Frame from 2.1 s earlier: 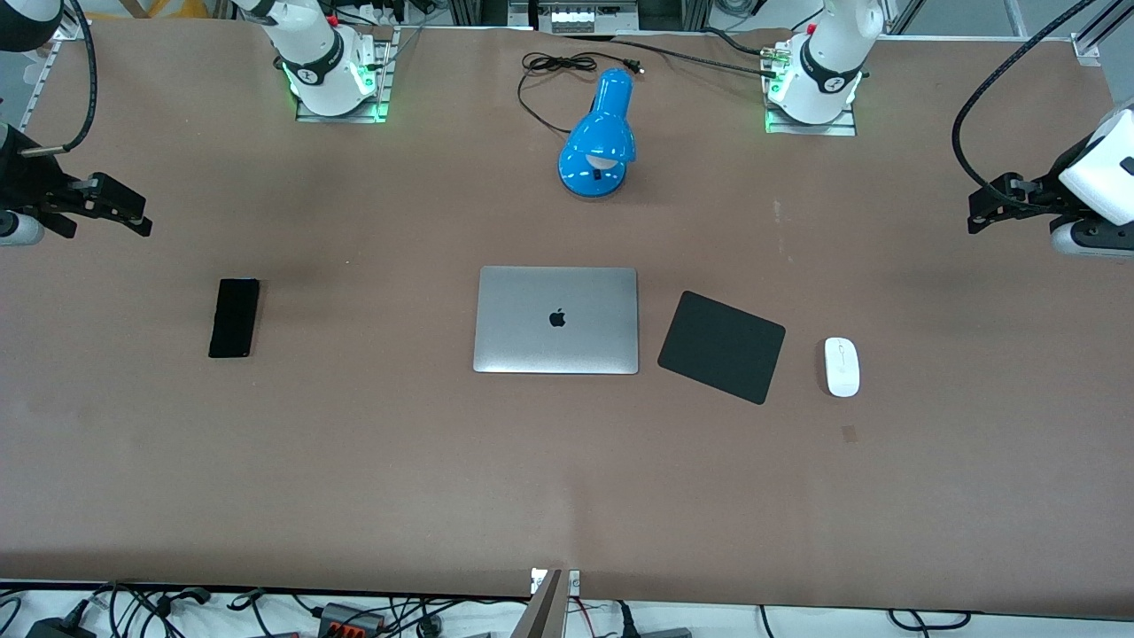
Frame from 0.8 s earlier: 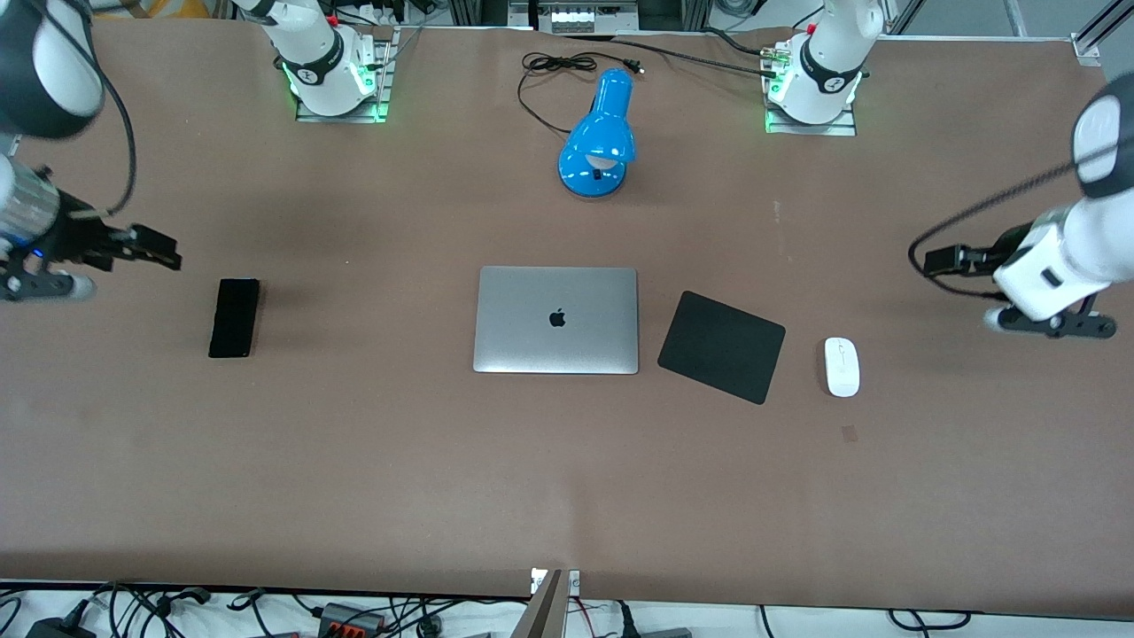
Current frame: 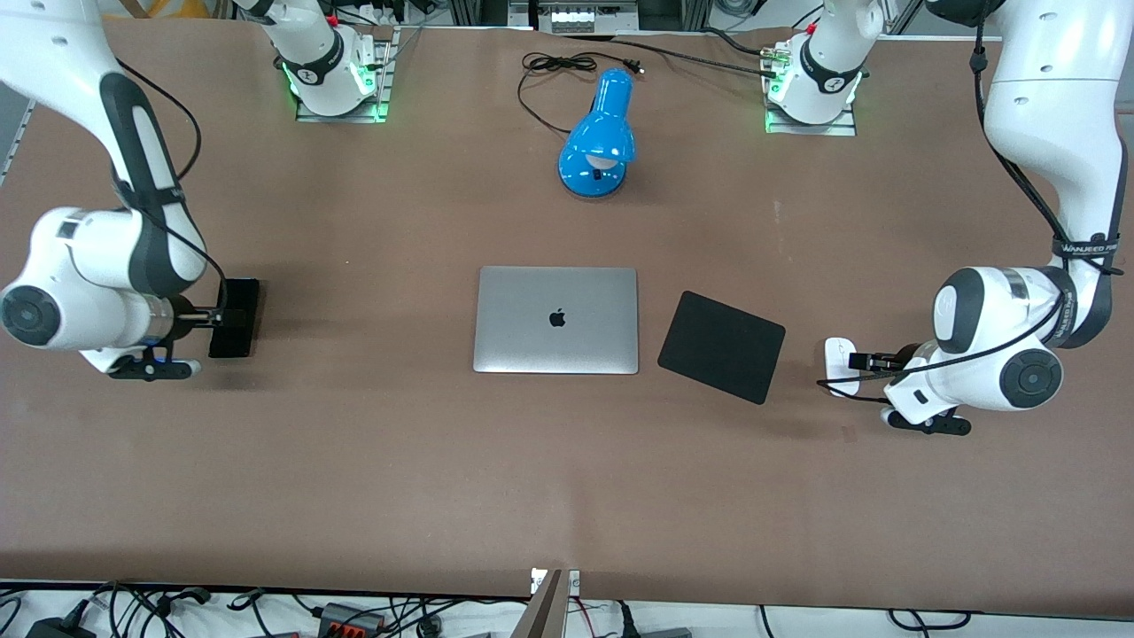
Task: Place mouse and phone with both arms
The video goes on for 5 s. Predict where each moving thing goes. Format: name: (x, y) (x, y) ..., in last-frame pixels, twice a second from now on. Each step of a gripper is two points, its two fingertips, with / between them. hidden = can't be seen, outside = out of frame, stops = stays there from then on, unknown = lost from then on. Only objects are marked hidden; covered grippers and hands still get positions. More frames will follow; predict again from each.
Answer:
black phone: (234, 317) (234, 317) (234, 317) (234, 317) (234, 317) (234, 317) (230, 312) (229, 307) (290, 314) (350, 321) (404, 324)
white mouse: (842, 367) (842, 367) (842, 367) (842, 367) (842, 367) (842, 367) (792, 352) (739, 335) (733, 335) stops
robot's left gripper: (854, 361)/(902, 366) (838, 365)/(885, 366) (825, 365)/(871, 368) (814, 364)/(860, 367) (818, 367)/(862, 371) (823, 368)/(853, 371) (735, 349)/(766, 351) (720, 338)/(751, 340) (708, 335)/(748, 338) (780, 343)/(831, 340) (930, 288)/(994, 279)
robot's right gripper: (190, 316)/(239, 317) (193, 319)/(239, 322) (199, 320)/(243, 323) (209, 324)/(252, 328) (210, 326)/(253, 329) (212, 328)/(255, 330) (215, 328)/(251, 329) (207, 317)/(244, 318) (235, 330)/(274, 330) (332, 334)/(370, 332) (384, 338)/(421, 335)

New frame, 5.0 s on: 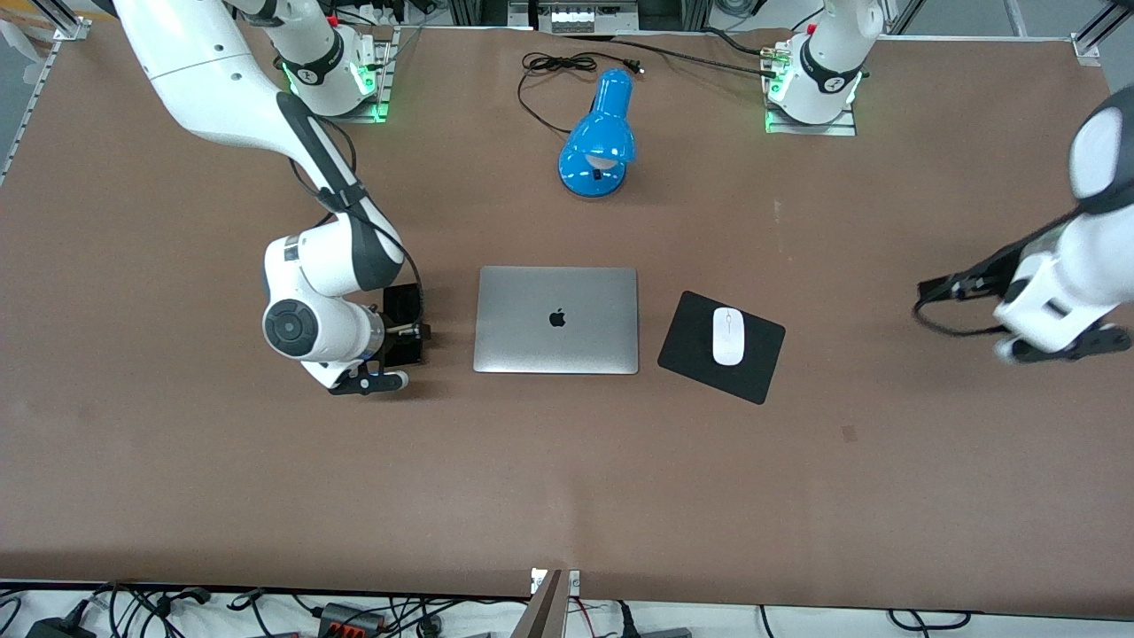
black phone: (402, 324) (431, 323) (434, 323) stops
robot's left gripper: (923, 294)/(987, 285) (945, 244)/(1011, 239) (938, 234)/(1004, 231) (946, 224)/(1013, 221) (948, 228)/(1016, 225) (945, 213)/(1015, 211) (949, 221)/(1019, 219) stops
robot's right gripper: (382, 338)/(419, 335) (409, 334)/(445, 333) (412, 336)/(449, 334) (420, 334)/(457, 333) (413, 341)/(458, 339) (343, 336)/(397, 337) (216, 316)/(273, 327) (99, 299)/(165, 305) (48, 300)/(119, 303) (70, 272)/(139, 273) (76, 245)/(144, 247)

